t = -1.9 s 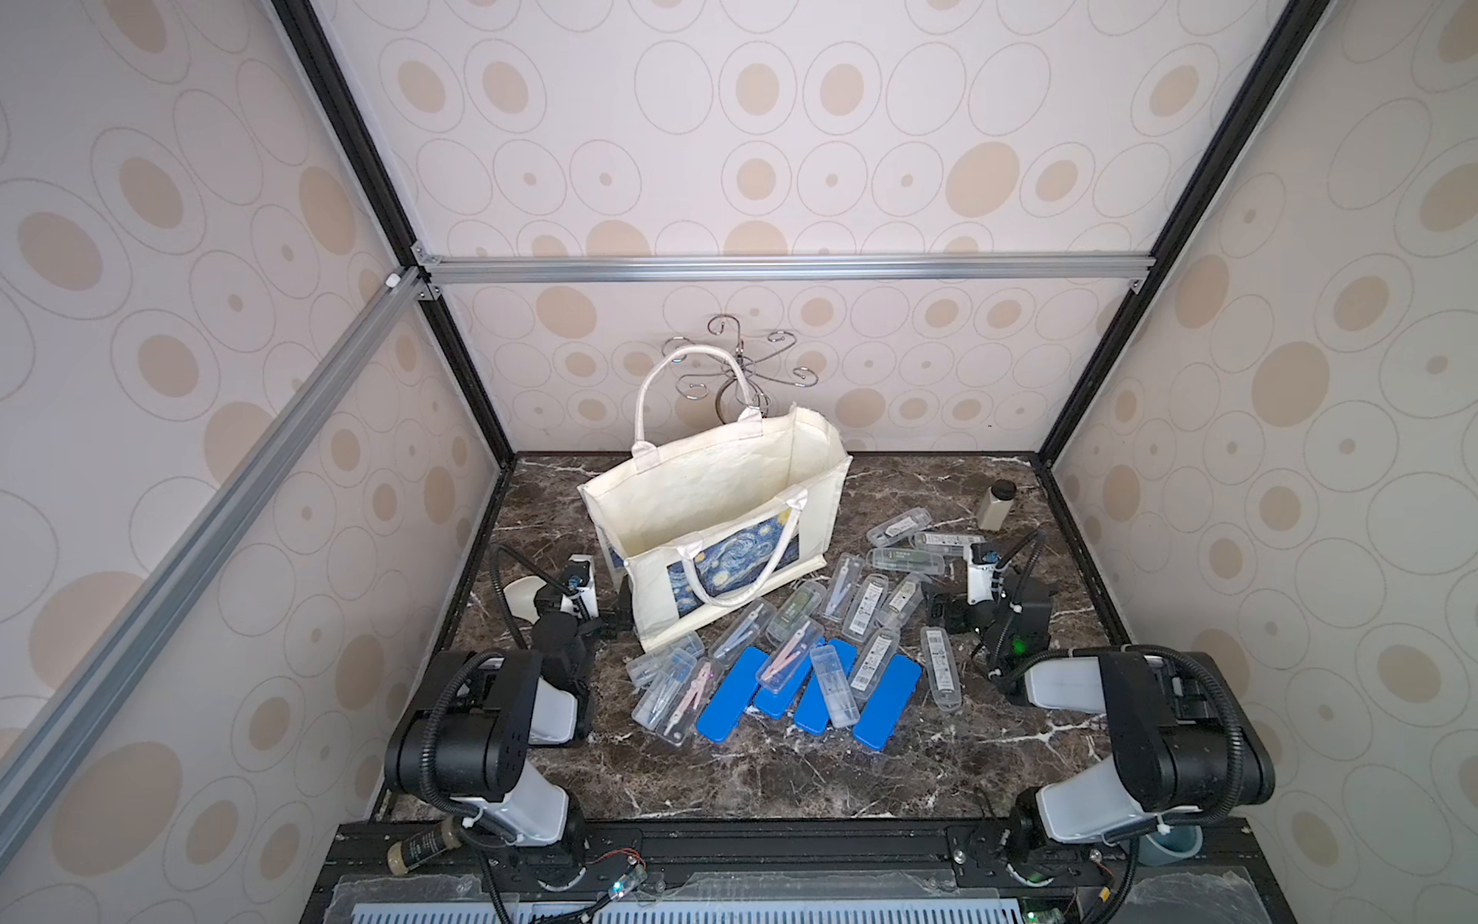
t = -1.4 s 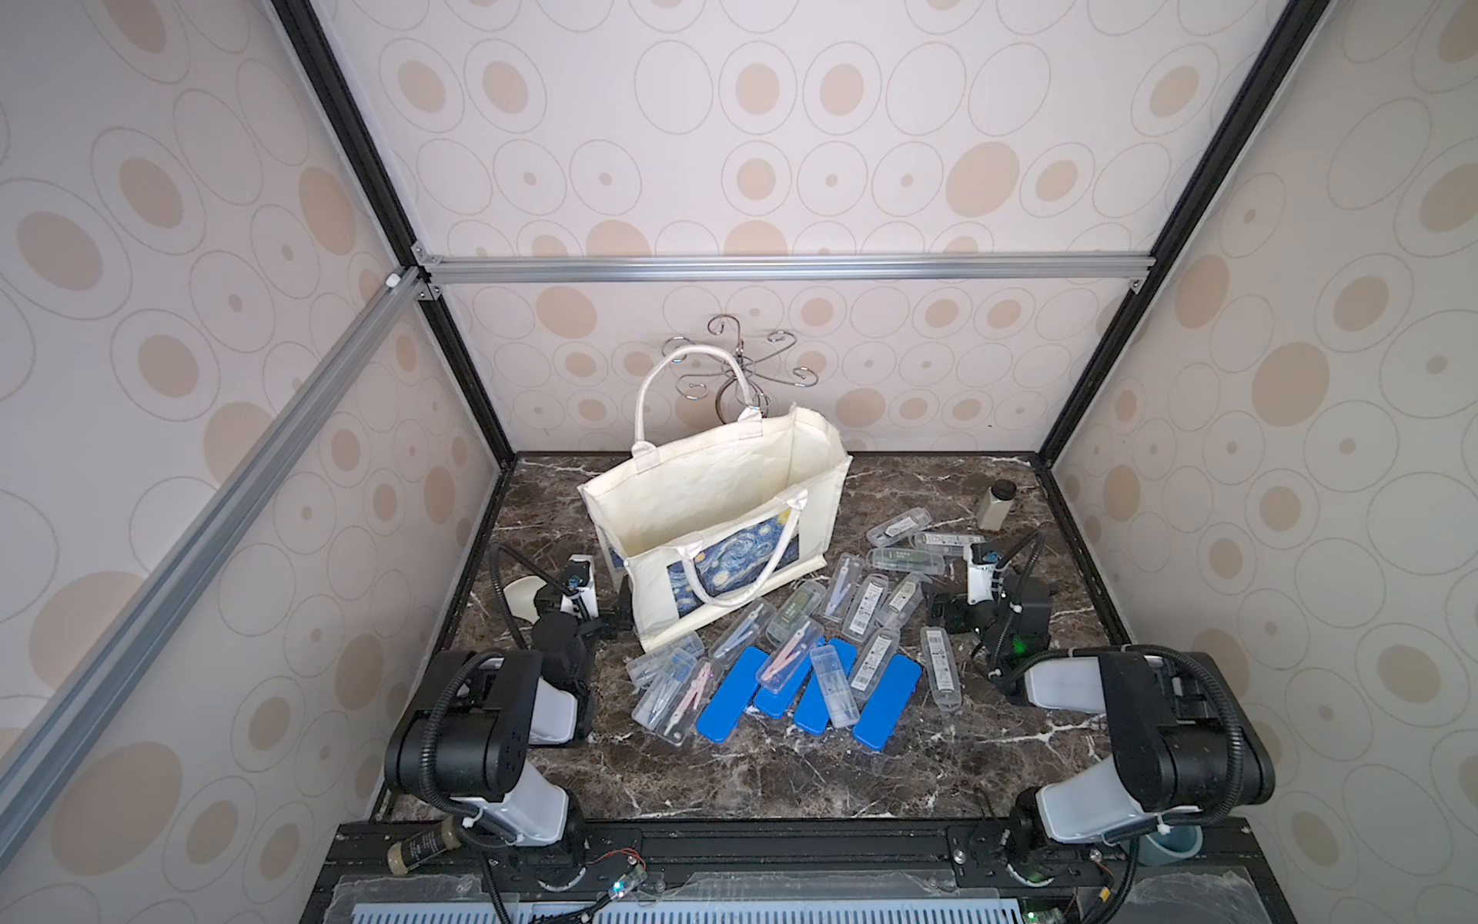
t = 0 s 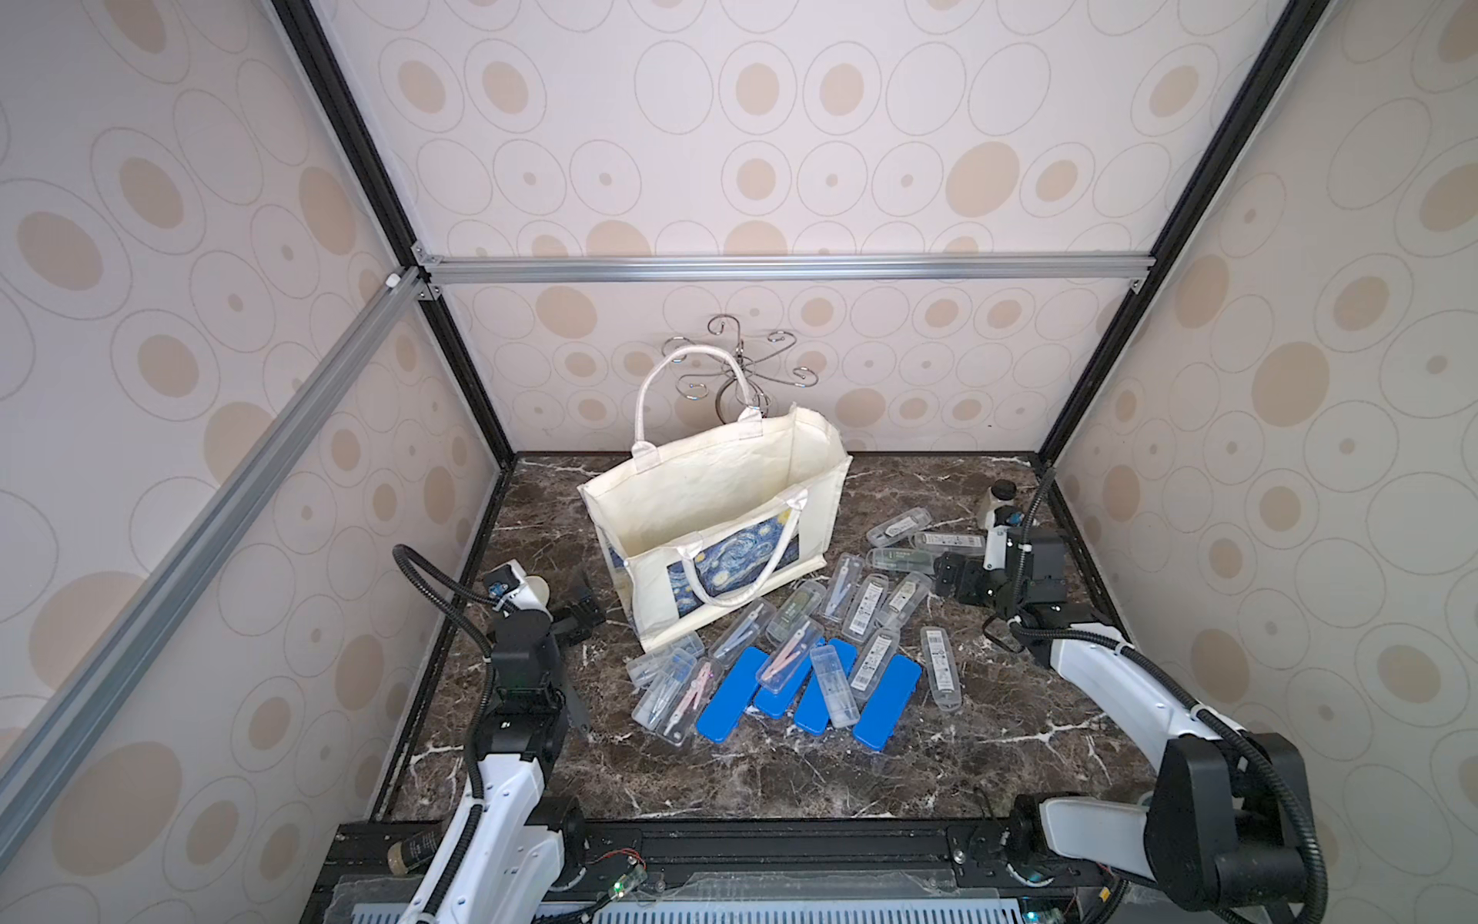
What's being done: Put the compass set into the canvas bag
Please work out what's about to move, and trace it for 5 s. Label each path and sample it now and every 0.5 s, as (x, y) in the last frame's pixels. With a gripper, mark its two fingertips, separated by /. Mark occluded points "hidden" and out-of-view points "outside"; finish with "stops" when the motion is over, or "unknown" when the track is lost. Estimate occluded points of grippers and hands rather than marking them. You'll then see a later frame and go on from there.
clear compass case with label: (940, 665) (940, 665) (940, 665) (940, 665) (940, 665) (937, 659) (929, 638) (914, 584) (910, 571) (909, 565) (908, 558)
robot's left gripper: (529, 601)/(582, 573) (598, 648)/(646, 623) (672, 658)/(722, 656) (739, 632)/(792, 648) (768, 616)/(820, 640) (792, 606)/(842, 637) (807, 611)/(854, 646) (844, 596)/(890, 627) (874, 588)/(917, 614) (894, 582)/(923, 600) (903, 580)/(915, 587)
robot's right gripper: (937, 563)/(989, 571) (909, 604)/(960, 614) (905, 618)/(956, 630) (923, 646)/(971, 657) (923, 654)/(960, 662) (924, 652)/(949, 657) (916, 624)/(939, 629) (896, 561)/(916, 567) (895, 547)/(914, 554) stops

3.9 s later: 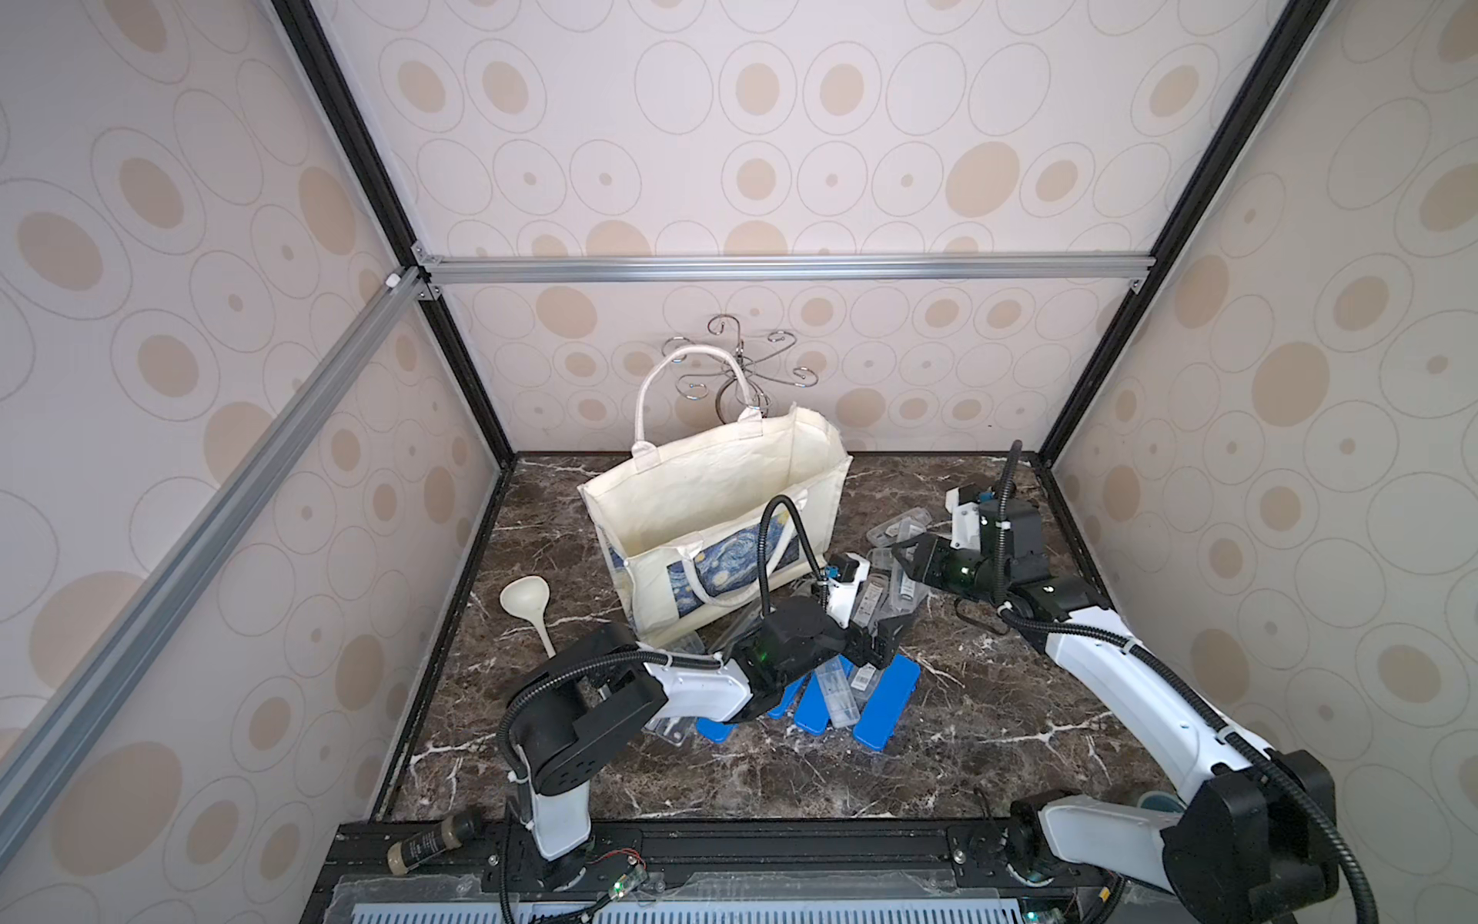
clear compass case with label: (910, 573) (909, 566) (908, 559) (908, 556) (909, 549) (897, 475) (796, 441) hidden hidden hidden hidden
robot's left gripper: (867, 591)/(912, 618) (893, 583)/(924, 602) (903, 579)/(918, 589) (902, 578)/(910, 582) (903, 577)/(910, 581) (896, 505)/(905, 510) (766, 459)/(776, 462) (730, 498)/(739, 503) (720, 487)/(728, 493) (709, 480)/(716, 486) (703, 514)/(713, 524)
robot's right gripper: (896, 549)/(915, 556) (895, 542)/(913, 548) (895, 540)/(912, 546) (899, 534)/(916, 540) (916, 529)/(961, 543) (973, 529)/(1028, 550) (952, 553)/(1007, 573) (950, 562)/(1004, 582) stops

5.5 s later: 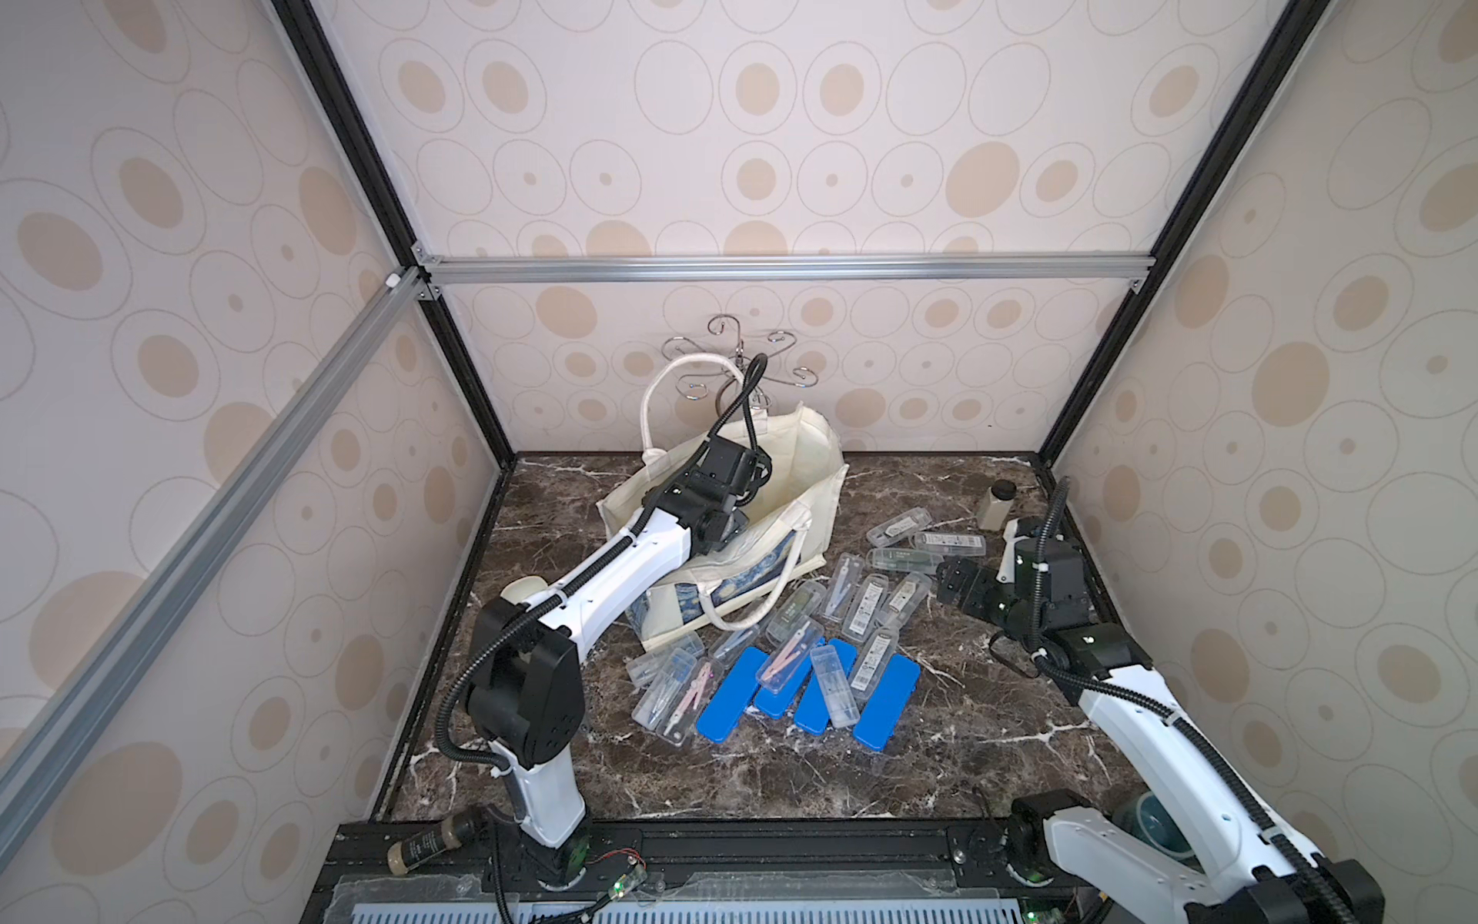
clear compass case with label: (903, 603) (903, 603) (903, 603) (903, 603) (903, 603) (911, 610) (922, 618) (926, 605) (927, 579) (933, 566) (932, 556)
robot's left gripper: (688, 488)/(722, 518) (692, 442)/(745, 478) (739, 451)/(794, 490) (853, 534)/(901, 580) (850, 558)/(900, 600) (845, 561)/(895, 601) (847, 561)/(896, 602) (849, 561)/(899, 600) (854, 565)/(905, 601) (883, 570)/(932, 599) (926, 566)/(950, 582)
robot's right gripper: (941, 568)/(994, 587) (930, 576)/(984, 592) (925, 590)/(979, 606) (911, 594)/(957, 609) (897, 581)/(937, 596) (897, 583)/(931, 593) (916, 602)/(941, 608) (913, 594)/(936, 600) (917, 540)/(940, 547) (930, 526)/(951, 532) (928, 527)/(948, 533)

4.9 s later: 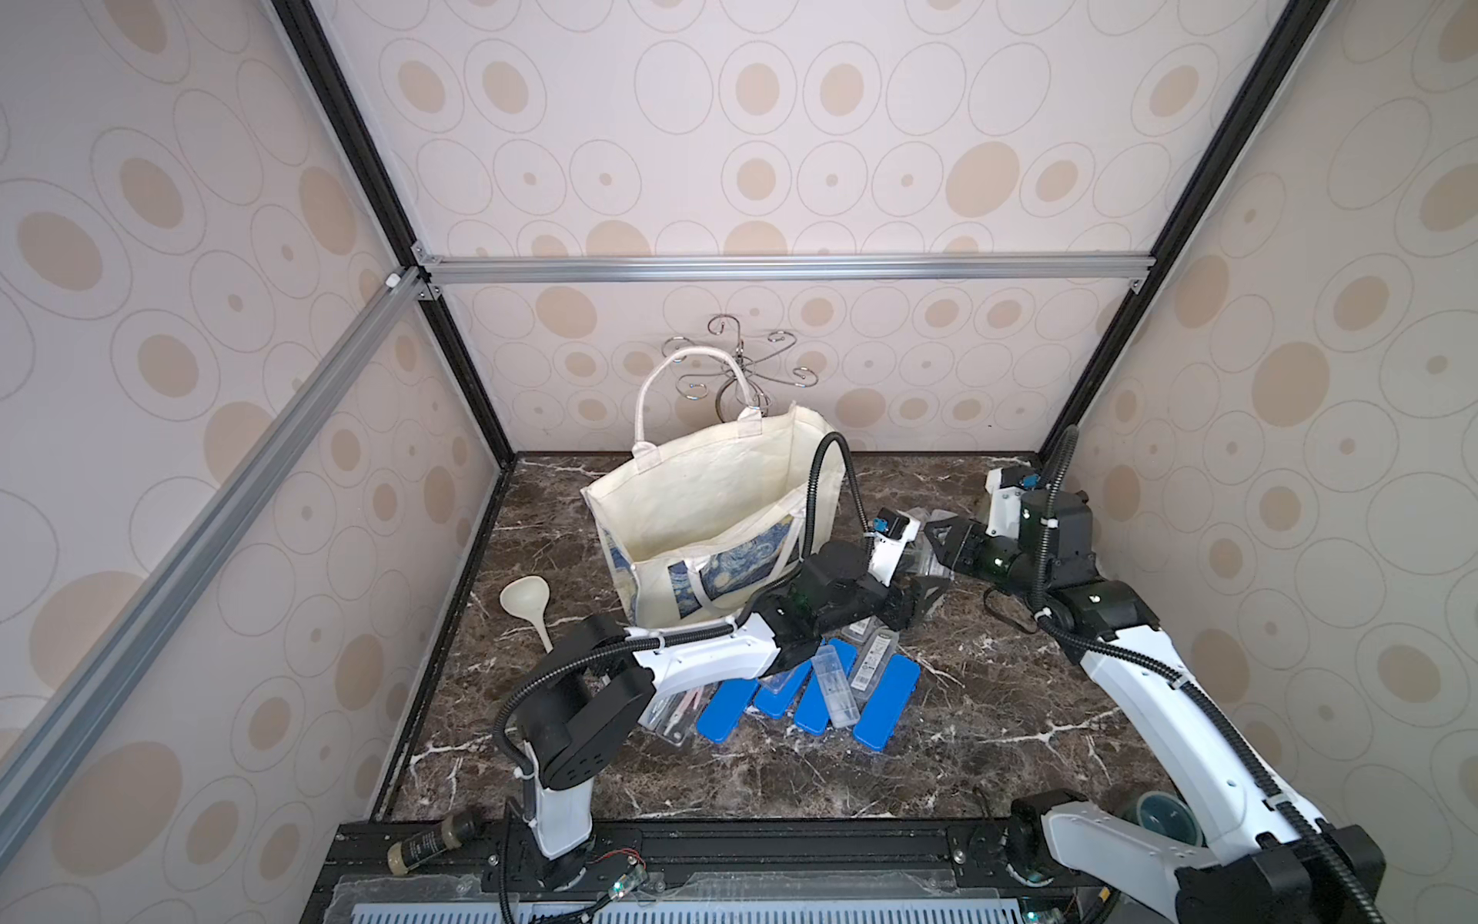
clear compass case with label: (933, 557) (928, 552) (909, 511) (891, 470) hidden hidden hidden hidden hidden hidden hidden
robot's left gripper: (918, 566)/(947, 584) (933, 569)/(942, 574) (941, 567)/(949, 572) (896, 501)/(905, 506) (763, 442)/(773, 447) (722, 488)/(730, 494) (723, 500)/(731, 507) (720, 495)/(734, 508) (713, 460)/(757, 486) (739, 464)/(794, 496) (788, 530)/(838, 562)
robot's right gripper: (929, 527)/(949, 534) (931, 523)/(951, 530) (925, 520)/(971, 535) (983, 520)/(1038, 539) (961, 539)/(1016, 558) (956, 549)/(1010, 568) (954, 552)/(1009, 571) (953, 555)/(1007, 574) (936, 568)/(990, 582) (880, 611)/(924, 610) (839, 651)/(880, 640)

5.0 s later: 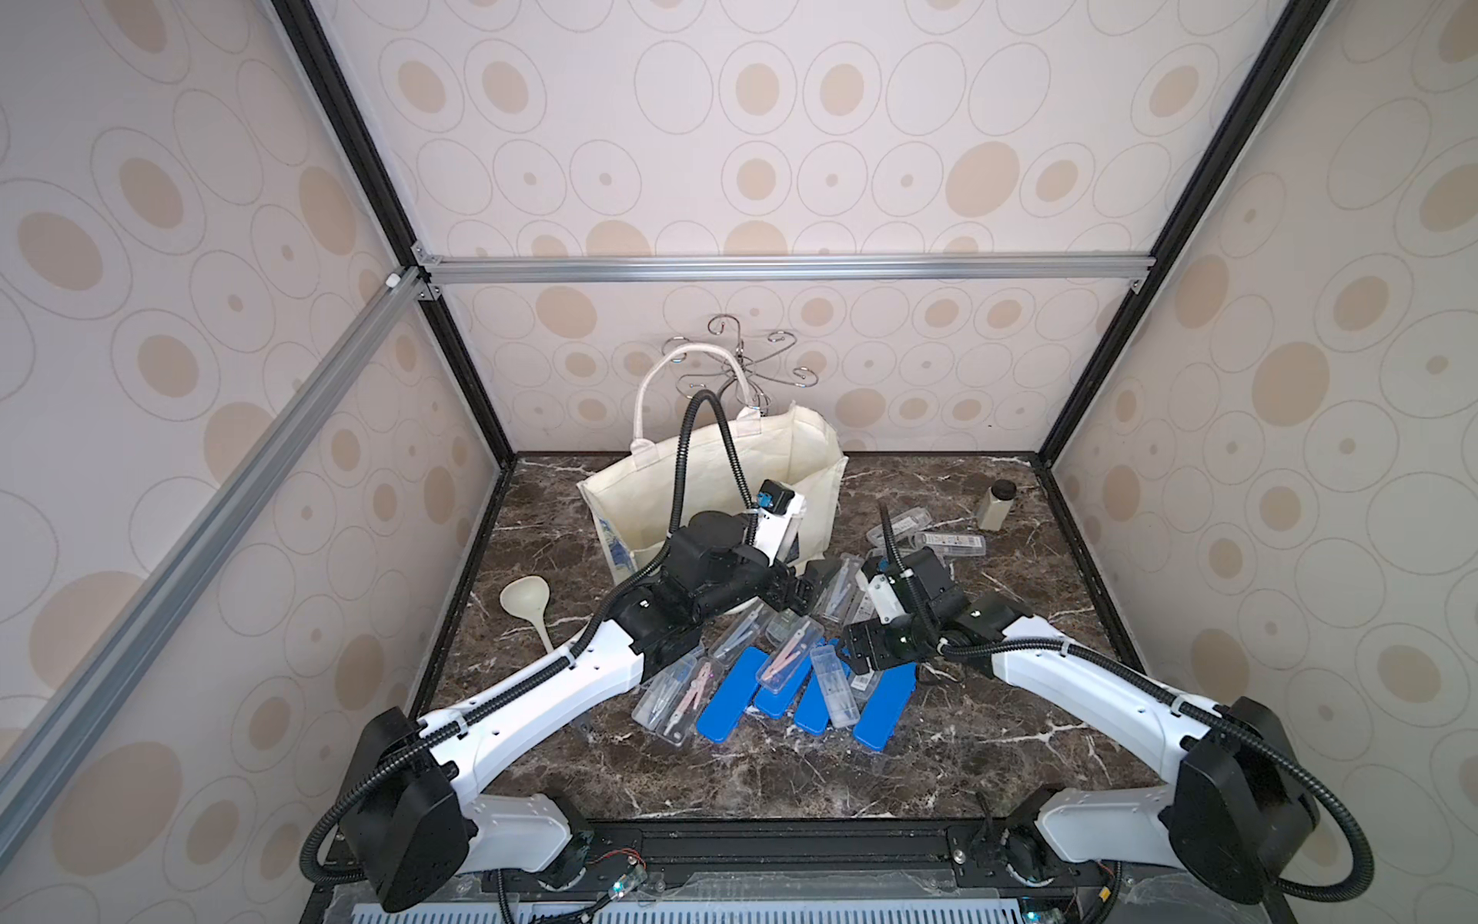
translucent compass case: (834, 684) (834, 684) (834, 684) (838, 684) (843, 675) (887, 591) (903, 543) (898, 529) (896, 529) (896, 529) (880, 489)
robot's left gripper: (788, 530)/(838, 562) (762, 524)/(816, 550) (756, 527)/(811, 550) (753, 526)/(808, 549) (753, 526)/(809, 548) (774, 529)/(826, 556) (834, 546)/(881, 582) (873, 551)/(905, 572) (898, 544)/(912, 553) (898, 543)/(905, 546) (899, 518)/(907, 522)
robot's right gripper: (839, 651)/(880, 640) (819, 671)/(858, 656) (816, 676)/(847, 662) (816, 669)/(838, 659) (821, 656)/(842, 648) (869, 566)/(891, 566) (890, 513)/(913, 515) (887, 501)/(907, 502) (884, 503)/(905, 504) (887, 501)/(908, 502) (915, 498)/(972, 507)

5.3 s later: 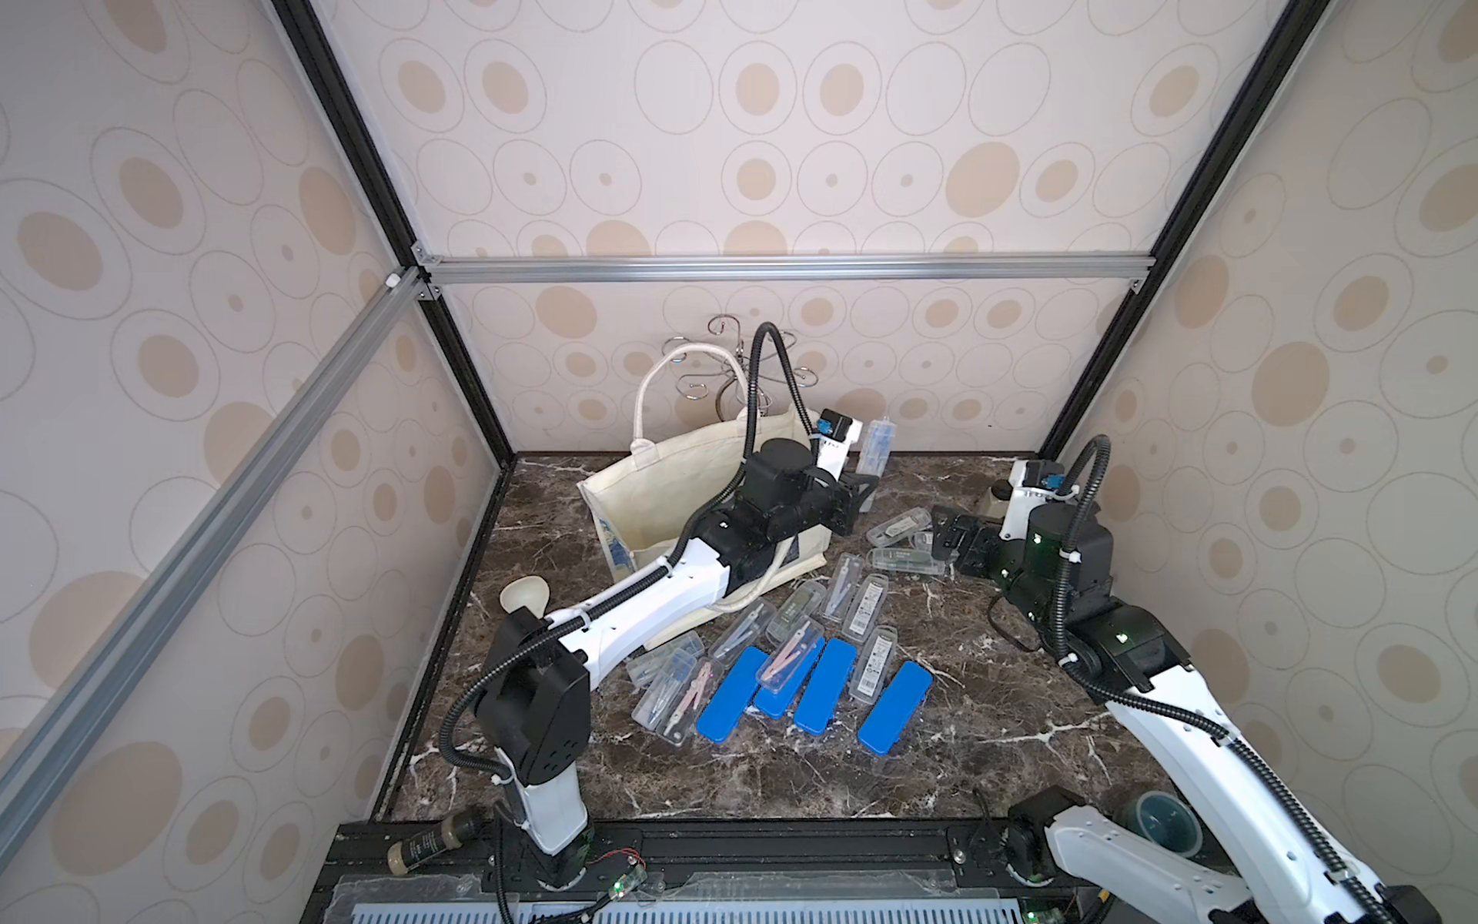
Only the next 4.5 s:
translucent compass case: (871, 464) (783, 423) hidden hidden hidden hidden hidden hidden hidden hidden
robot's left gripper: (865, 477)/(874, 480) (780, 434)/(790, 437) (730, 471)/(739, 476) (722, 503)/(728, 509) (718, 495)/(731, 509) (719, 461)/(746, 480) (778, 476)/(830, 516) (836, 550)/(885, 595) (837, 590)/(885, 630) (835, 591)/(884, 630)
robot's right gripper: (937, 509)/(997, 520) (919, 546)/(978, 555) (911, 558)/(970, 566) (909, 565)/(967, 573) (906, 567)/(963, 575) (905, 572)/(963, 580) (901, 596)/(958, 602) (909, 652)/(967, 660) (889, 678)/(942, 686) (889, 694)/(934, 698)

